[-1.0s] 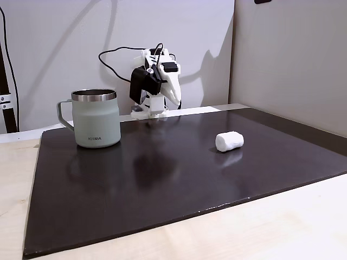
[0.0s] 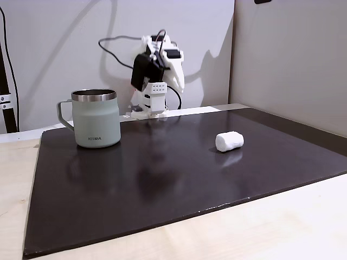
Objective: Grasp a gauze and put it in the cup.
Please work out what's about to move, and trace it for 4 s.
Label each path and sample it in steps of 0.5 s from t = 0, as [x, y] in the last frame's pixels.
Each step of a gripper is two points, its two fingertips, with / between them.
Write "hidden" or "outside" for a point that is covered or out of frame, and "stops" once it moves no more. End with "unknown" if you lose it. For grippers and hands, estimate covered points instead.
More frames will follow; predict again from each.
white gauze roll: [229, 141] [229, 141] [229, 141] [234, 143] [231, 141] [205, 90] [180, 38] [135, 44] [85, 64]
white robot gripper: [182, 92]/[181, 92] [210, 102]/[201, 105] [238, 113]/[222, 118] [242, 147]/[225, 145] [232, 150]/[226, 146] [204, 97]/[200, 95] [177, 43]/[175, 44] [130, 49]/[133, 50] [78, 69]/[86, 70]

